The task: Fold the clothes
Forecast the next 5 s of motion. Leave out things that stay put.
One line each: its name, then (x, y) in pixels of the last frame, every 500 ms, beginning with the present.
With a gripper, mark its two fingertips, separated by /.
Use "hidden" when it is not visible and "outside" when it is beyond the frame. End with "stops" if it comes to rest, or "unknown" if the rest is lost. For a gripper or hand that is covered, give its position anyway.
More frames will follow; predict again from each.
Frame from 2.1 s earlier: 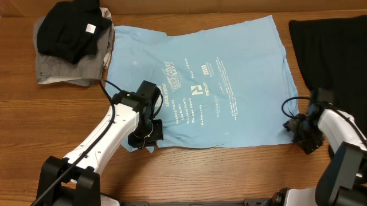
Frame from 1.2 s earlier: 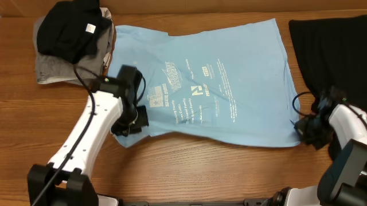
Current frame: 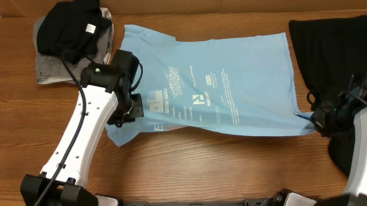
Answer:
robot's left gripper: (130, 119)/(130, 119) (130, 100)/(130, 100) (132, 94)/(132, 94) (133, 81)/(134, 81) (131, 80)/(133, 80) (120, 84)/(142, 80) (119, 38)/(146, 35) (130, 25)/(154, 23) (121, 22)/(144, 19) (126, 30)/(144, 27) (137, 32)/(138, 32)
robot's right gripper: (315, 128)/(316, 128) (304, 110)/(304, 110) (292, 92)/(292, 93) (289, 87)/(290, 87) (290, 84)/(290, 84) (277, 80)/(300, 92) (287, 39)/(314, 50) (268, 44)/(296, 51) (267, 50)/(295, 57) (268, 49)/(296, 56) (270, 37)/(298, 44)

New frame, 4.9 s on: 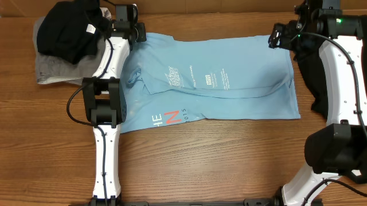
light blue t-shirt: (204, 79) (204, 79) (204, 79) (204, 79) (205, 79) (206, 79) (206, 83) (202, 92) (201, 96) stops
robot's left gripper: (137, 31)/(138, 31) (138, 19)/(138, 19) (152, 23)/(153, 23) (152, 27)/(152, 27) (151, 27)/(151, 27) (149, 29)/(149, 29) (142, 41)/(142, 41) (132, 61)/(132, 61) (131, 80)/(132, 80) (120, 92)/(144, 93) (109, 63)/(137, 62)
robot's right gripper: (269, 41)/(297, 47) (268, 27)/(295, 32) (264, 36)/(287, 40) (274, 38)/(292, 42) (281, 40)/(282, 40) (289, 32)/(289, 32) (292, 48)/(292, 48) (302, 62)/(302, 62) (300, 67)/(301, 67) (290, 79)/(302, 85) (281, 85)/(295, 92)

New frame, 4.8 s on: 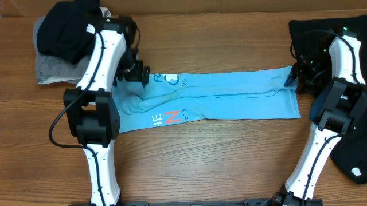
light blue t-shirt: (201, 98) (199, 98) (208, 96) (214, 94) (195, 96) (189, 97) (189, 97) (189, 97) (189, 97) (188, 97) (180, 98)
robot's left gripper: (117, 85)/(144, 85) (102, 43)/(132, 40) (100, 37)/(130, 34) (88, 37)/(118, 32) stops
robot's right gripper: (285, 85)/(299, 92) (278, 87)/(278, 87) (297, 83)/(297, 84) (288, 65)/(288, 65) (237, 68)/(238, 68) (210, 76)/(218, 77) (201, 75)/(224, 75) (234, 77)/(255, 78) (225, 83)/(243, 83) (221, 86)/(235, 86) (214, 88)/(222, 88)

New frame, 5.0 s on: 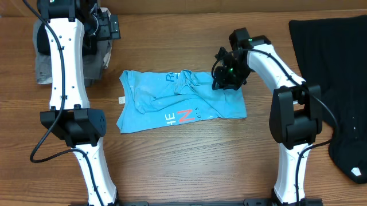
light blue t-shirt: (180, 98) (180, 98) (180, 98) (180, 98) (180, 98) (179, 99) (172, 101) (170, 104) (173, 105) (175, 103) (187, 97)
robot's left gripper: (88, 38)/(118, 34) (88, 38)/(118, 34) (88, 39)/(118, 34) (88, 40)/(118, 35) (88, 40)/(118, 35) (88, 38)/(118, 34) (88, 38)/(118, 34) (88, 38)/(118, 33) (88, 38)/(118, 33) (89, 45)/(118, 40) (93, 49)/(122, 45)
robot's right gripper: (214, 88)/(222, 88) (215, 85)/(221, 85) (217, 81)/(227, 80) (216, 80)/(225, 79) (215, 84)/(223, 83) (218, 87)/(219, 87) (185, 114)/(185, 114) (189, 106)/(204, 102) (219, 86)/(239, 87) (219, 98)/(233, 100) (236, 84)/(236, 84)

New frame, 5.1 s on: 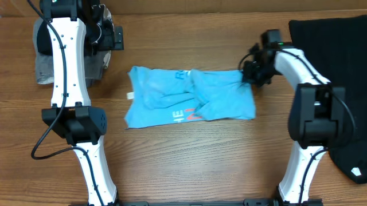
light blue t-shirt: (189, 96) (202, 93) (202, 93) (202, 93) (201, 93) (191, 88) (188, 85) (198, 87) stops
robot's left gripper: (95, 52)/(124, 48) (128, 64)/(151, 63) (142, 80)/(164, 82) (145, 90)/(169, 94) (157, 96)/(158, 96) (146, 70)/(146, 70) (167, 62)/(167, 62) (214, 77)/(214, 77) (219, 69)/(240, 84) (204, 14)/(231, 26) outside
robot's right gripper: (244, 81)/(245, 81) (251, 77)/(269, 83) (249, 79)/(269, 87) (249, 80)/(269, 88) (249, 81)/(267, 89) (243, 80)/(255, 87) (237, 82)/(249, 89) (267, 34)/(286, 44) (296, 22)/(316, 36) (298, 24)/(319, 38) (218, 53)/(243, 61)

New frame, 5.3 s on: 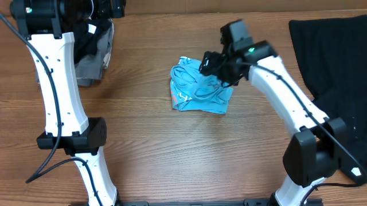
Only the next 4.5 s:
light blue t-shirt: (201, 86) (201, 86) (201, 86) (203, 85) (204, 85) (204, 85) (204, 85) (204, 85) (204, 85) (208, 90)
robot's left gripper: (92, 5)/(125, 1) (96, 15)/(127, 10) (96, 16)/(127, 11) (96, 16)/(127, 12) stops
robot's right gripper: (199, 70)/(219, 77) (198, 76)/(211, 80) (198, 76)/(205, 78) (221, 64)/(221, 64) (222, 60)/(242, 69) (199, 85)/(212, 81) (197, 90)/(206, 86) (193, 97)/(206, 90) (199, 98)/(203, 97) (221, 109)/(222, 109)

